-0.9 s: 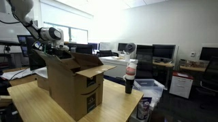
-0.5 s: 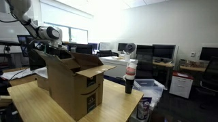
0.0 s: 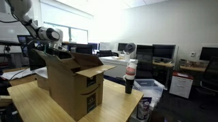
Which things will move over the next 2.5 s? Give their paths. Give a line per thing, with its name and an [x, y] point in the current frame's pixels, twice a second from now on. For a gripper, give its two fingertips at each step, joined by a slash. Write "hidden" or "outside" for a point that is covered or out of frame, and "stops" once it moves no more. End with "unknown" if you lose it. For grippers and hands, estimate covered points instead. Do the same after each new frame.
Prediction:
gripper: [51, 72]/[50, 71] [50, 71]/[49, 71] [52, 65]/[48, 64] [55, 53]/[50, 54] [60, 47]/[55, 48] [62, 46]/[58, 47]

